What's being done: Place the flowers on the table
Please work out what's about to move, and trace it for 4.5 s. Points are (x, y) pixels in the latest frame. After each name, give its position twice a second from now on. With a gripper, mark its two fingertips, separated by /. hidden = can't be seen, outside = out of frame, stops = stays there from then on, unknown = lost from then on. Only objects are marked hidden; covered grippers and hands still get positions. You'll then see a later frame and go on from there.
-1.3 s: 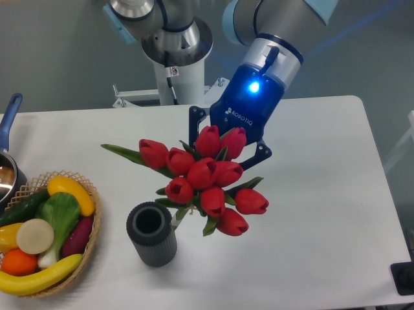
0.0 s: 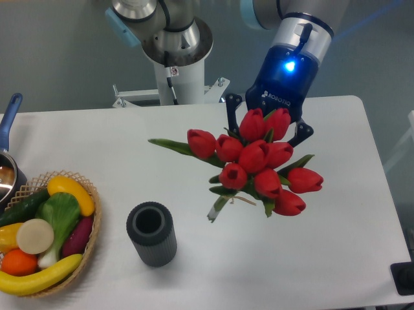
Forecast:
red tulip bouquet: (250, 165) (274, 179) (275, 180) (271, 176) (263, 181) (256, 191) (252, 197) stops
gripper: (249, 175)/(232, 167) (281, 185)/(265, 181) (287, 175)/(274, 172) (285, 162)/(275, 157) (274, 175)/(266, 169) (271, 188)/(260, 179) (282, 193)/(254, 173) (282, 199)/(246, 186) (290, 180)/(253, 164) (306, 149)/(277, 127)

